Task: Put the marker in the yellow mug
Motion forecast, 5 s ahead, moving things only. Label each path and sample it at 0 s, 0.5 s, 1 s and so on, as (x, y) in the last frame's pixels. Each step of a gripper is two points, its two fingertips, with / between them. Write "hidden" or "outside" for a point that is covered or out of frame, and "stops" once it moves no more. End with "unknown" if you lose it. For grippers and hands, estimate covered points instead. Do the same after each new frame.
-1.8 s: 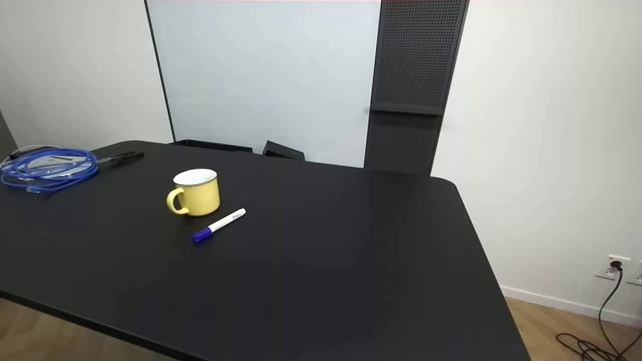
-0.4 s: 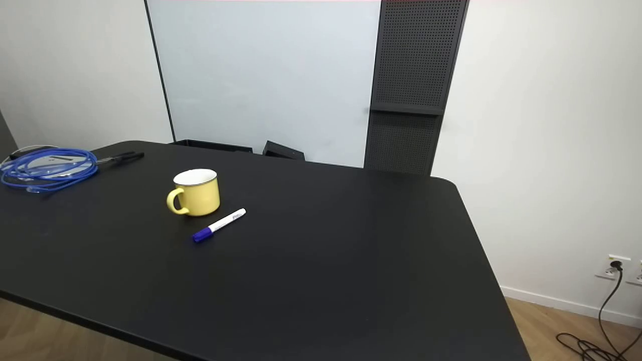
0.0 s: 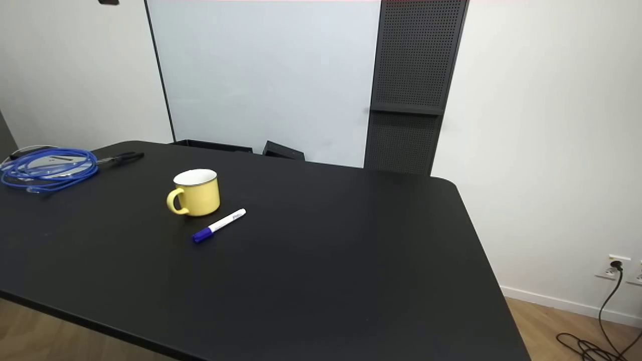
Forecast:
gripper: outside/(114, 3) (199, 52)/(162, 59) (206, 53)/(172, 58) (228, 105)/(199, 100) (233, 148)/(206, 139) (229, 174)/(204, 163) (235, 182)/(209, 171) (234, 188)/(206, 177) (235, 203)/(206, 189) (238, 213)/(210, 199) (237, 225)/(208, 211)

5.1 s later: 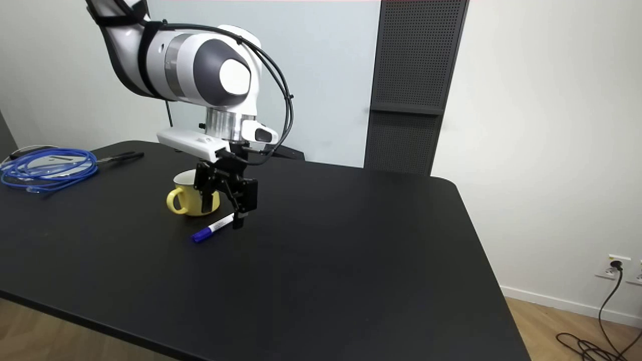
white marker with blue cap: (219, 226) (219, 226) (219, 226) (219, 226) (219, 226) (220, 226) (221, 218) (213, 183) (195, 149) (177, 129) (175, 125)
gripper: (236, 228)/(208, 214) (237, 231)/(209, 217) (238, 231)/(210, 217) (240, 235)/(213, 220) (238, 235)/(214, 222) (229, 230)/(219, 225) (227, 227)/(221, 224) (226, 187)/(221, 185) (197, 150)/(191, 149) (180, 126)/(174, 126) (181, 130)/(175, 130)

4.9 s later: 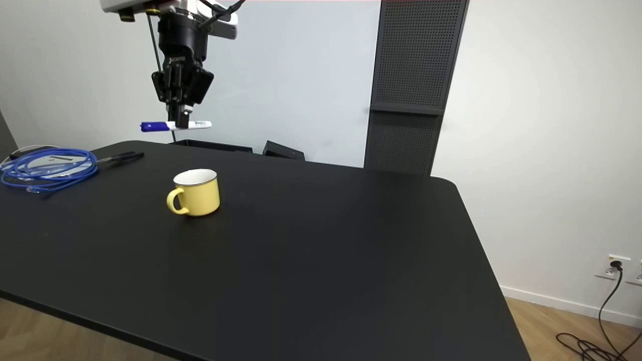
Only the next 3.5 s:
white marker with blue cap: (176, 125) (174, 124) (189, 123) (191, 133) (192, 144) (188, 153) (189, 158) (190, 163)
gripper: (182, 128)/(176, 128) (179, 128)/(172, 128) (196, 127)/(188, 128) (197, 137)/(188, 138) (197, 147)/(189, 148) (194, 156)/(185, 157) (194, 160)/(186, 161) (195, 165)/(186, 166)

